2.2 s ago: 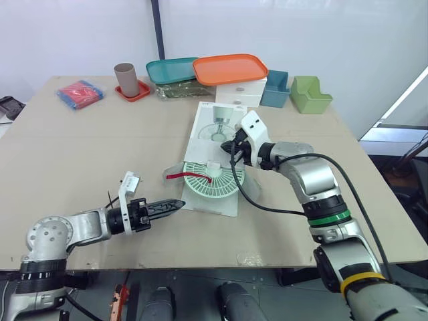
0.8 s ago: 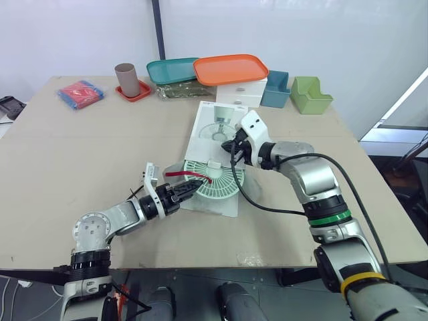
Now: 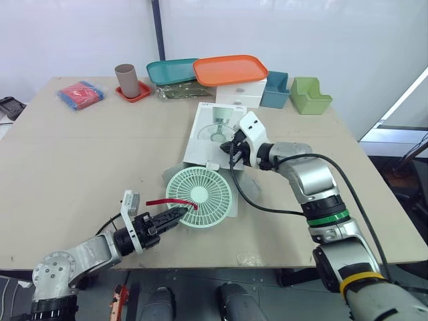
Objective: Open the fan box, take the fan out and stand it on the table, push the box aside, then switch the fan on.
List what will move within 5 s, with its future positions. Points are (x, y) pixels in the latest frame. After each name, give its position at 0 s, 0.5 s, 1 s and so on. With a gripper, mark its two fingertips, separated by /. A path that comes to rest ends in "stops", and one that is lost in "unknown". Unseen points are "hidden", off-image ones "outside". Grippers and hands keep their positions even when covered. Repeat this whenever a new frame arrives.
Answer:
mint green desk fan: (204, 187) (210, 192) (205, 191) (205, 193) (209, 191) (209, 190) (210, 188) (210, 186) (211, 185) (212, 188) (207, 207)
white cardboard fan box: (215, 148) (215, 148) (212, 148) (220, 147) stops
left gripper: (187, 209)/(188, 211) (194, 214)/(195, 216) (175, 213)/(176, 215) (137, 225)/(140, 244) (136, 170)/(149, 203) (156, 208)/(162, 192) (175, 218)/(180, 193) (182, 216)/(188, 195) (184, 212)/(190, 197) (183, 215)/(190, 201) (173, 236)/(181, 219)
right gripper: (220, 147)/(221, 145) (220, 147)/(221, 145) (217, 146)/(218, 144) (219, 126)/(221, 124) (234, 207)/(239, 173) (235, 195)/(243, 163) (236, 189)/(246, 157) (236, 185)/(248, 154) (235, 185)/(247, 155) (234, 185)/(246, 155) (233, 180)/(244, 150)

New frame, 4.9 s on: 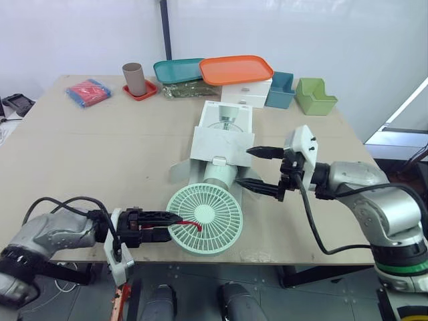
mint green desk fan: (209, 207) (196, 209) (184, 212) (164, 206) (135, 179) (108, 152) (95, 143) (95, 137) (101, 134) (110, 134) (106, 134)
white cardboard fan box: (223, 146) (221, 145) (219, 145) stops
left gripper: (175, 234)/(183, 219) (166, 242)/(171, 221) (157, 251)/(158, 223) (141, 245)/(137, 215) (116, 209)/(102, 183) (93, 165)/(71, 145) (81, 151)/(57, 136) (81, 141)/(56, 130) (89, 133)/(64, 124) (100, 128)/(76, 122) (94, 128)/(70, 125)
right gripper: (234, 181)/(246, 151) (226, 176)/(236, 146) (219, 172)/(225, 141) (212, 168)/(215, 137) (207, 169)/(209, 136) (207, 170)/(210, 138) (209, 172)/(212, 140) (211, 175)/(214, 143) (210, 176)/(215, 145) stops

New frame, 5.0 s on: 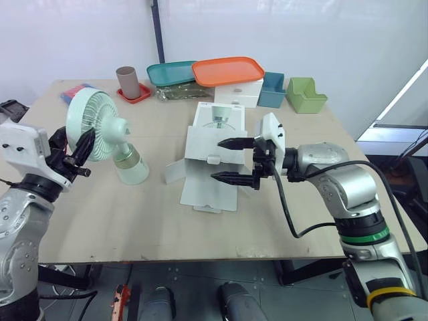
white cardboard fan box: (216, 144) (216, 144) (216, 144) (216, 144) (216, 144) (215, 144) (213, 141) (218, 146) (257, 141) (296, 136) (296, 136)
left gripper: (94, 128)/(70, 125) (105, 142)/(73, 137) (123, 155)/(91, 145) (147, 167)/(120, 152) (171, 179)/(149, 159) (175, 196)/(157, 175) (178, 207)/(161, 186) (179, 208)/(162, 187) (182, 209)/(164, 188) (184, 210)/(167, 189) (181, 207)/(163, 185)
right gripper: (211, 175)/(217, 144) (212, 176)/(217, 144) (214, 172)/(221, 141) (218, 166)/(227, 135) (221, 160)/(233, 130) (229, 170)/(246, 149) (234, 171)/(247, 161) (251, 162)/(255, 159) (285, 158)/(289, 155) (320, 154)/(324, 151) (313, 174)/(338, 152)

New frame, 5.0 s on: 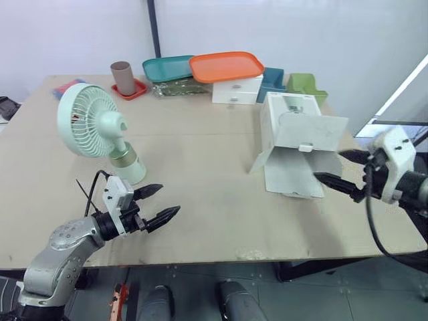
mint green desk fan: (102, 131) (100, 132) (100, 132) (99, 133) (98, 133) (99, 133) (102, 132) (131, 132) (151, 123) (157, 123) (159, 125)
left gripper: (181, 207)/(163, 185) (173, 207)/(152, 187) (139, 198)/(109, 183) (101, 178)/(59, 171) (93, 154)/(52, 149) (91, 138)/(54, 135) (96, 135)/(69, 134) (124, 133)/(98, 131) (144, 125)/(118, 122) (150, 125)/(125, 123) (153, 127)/(127, 123)
right gripper: (313, 174)/(338, 152) (238, 167)/(252, 138) (218, 174)/(229, 146) (206, 177)/(215, 150) (205, 179)/(214, 152) (206, 180)/(216, 153) (209, 181)/(220, 154) (188, 169)/(201, 142) (164, 155)/(180, 130) (162, 147)/(178, 128) (164, 143)/(178, 130)

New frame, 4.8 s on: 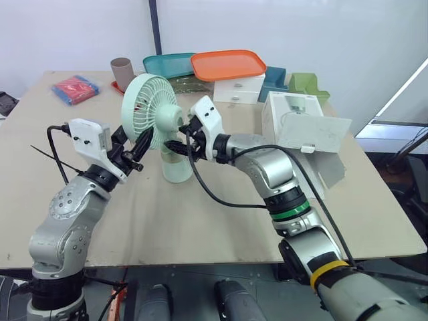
mint green desk fan: (159, 124) (159, 126) (159, 127) (169, 122) (185, 138) (177, 160) (174, 167) stops
left gripper: (152, 126)/(128, 124) (154, 127)/(127, 122) (156, 128)/(126, 121) (130, 113)/(97, 107) (126, 158)/(110, 149) (150, 188)/(143, 179) (159, 195)/(155, 190) (164, 200)/(161, 197) (170, 200)/(168, 197) stops
right gripper: (164, 143)/(178, 128) (165, 144)/(177, 132) (166, 144)/(176, 135) (175, 139)/(181, 134) (191, 158)/(194, 153) (184, 177)/(189, 170) (182, 182)/(186, 175) stops

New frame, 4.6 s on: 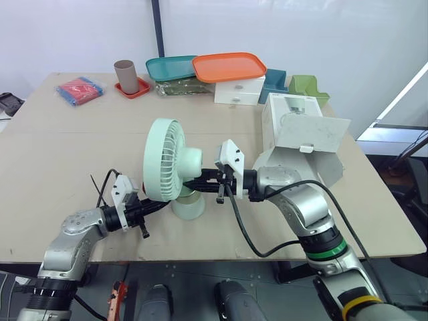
mint green desk fan: (173, 169) (173, 169) (173, 169) (172, 169) (186, 157) (190, 144) (180, 131) (168, 124) (166, 125) (171, 124) (171, 124)
left gripper: (172, 200)/(170, 197) (172, 200)/(170, 197) (171, 200)/(169, 197) (158, 197)/(156, 194) (143, 202)/(135, 190) (146, 204)/(132, 184) (146, 208)/(130, 187) (146, 212)/(129, 191) (152, 211)/(134, 190) (157, 204)/(138, 183) (148, 197)/(130, 175)
right gripper: (183, 184)/(187, 177) (183, 184)/(187, 177) (183, 184)/(187, 177) (182, 185)/(186, 177) (193, 173)/(197, 166) (195, 162)/(199, 156) (185, 148)/(189, 143) (173, 142)/(181, 133) (169, 149)/(182, 131) (181, 158)/(194, 135) (207, 173)/(215, 145)

